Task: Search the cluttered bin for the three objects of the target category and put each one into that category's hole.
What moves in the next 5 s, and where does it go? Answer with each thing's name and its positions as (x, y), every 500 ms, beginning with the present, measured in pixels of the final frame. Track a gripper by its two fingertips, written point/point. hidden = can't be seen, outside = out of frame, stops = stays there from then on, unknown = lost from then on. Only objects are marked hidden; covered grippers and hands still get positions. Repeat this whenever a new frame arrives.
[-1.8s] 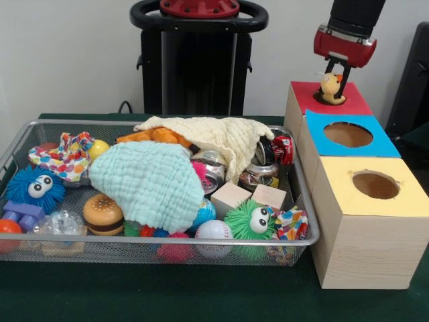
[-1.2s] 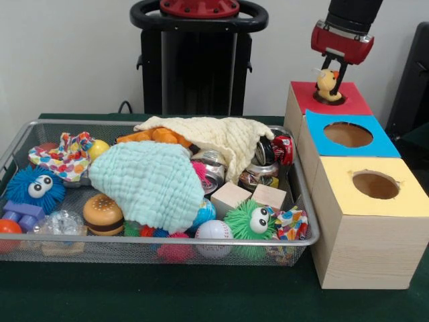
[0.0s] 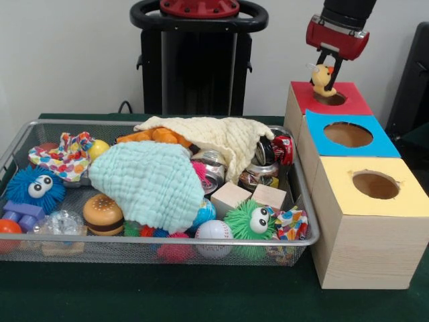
yellow plush duck: (323, 81) (323, 81) (324, 81) (323, 89) (322, 93) stops
gripper: (319, 84)/(314, 82) (320, 84)/(315, 82) (321, 84)/(316, 82) (327, 87)/(310, 80) (329, 87)/(308, 79) (329, 87)/(309, 79) (347, 84)/(326, 76) (359, 82)/(338, 74) (337, 72)/(316, 64) (321, 59)/(305, 52) (310, 53)/(310, 53)

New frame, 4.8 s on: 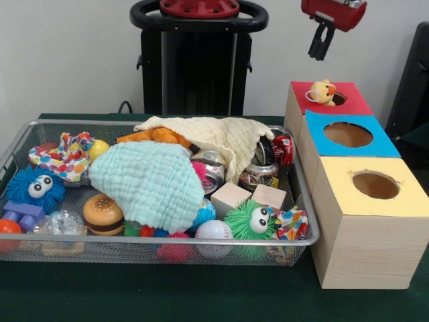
gripper: (314, 55)/(309, 52) (309, 52)/(309, 52) (302, 56)/(302, 56) (306, 67)/(306, 67) (305, 77)/(305, 77) (305, 77)/(305, 77) (306, 78)/(306, 78) (307, 81)/(307, 81) (311, 84)/(311, 84) (314, 84)/(314, 84) (320, 89)/(320, 89)

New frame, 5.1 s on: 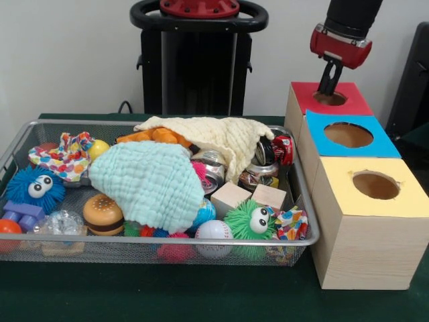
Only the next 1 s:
gripper: (321, 89)/(321, 89) (327, 95)/(327, 95) (303, 81)/(303, 81)

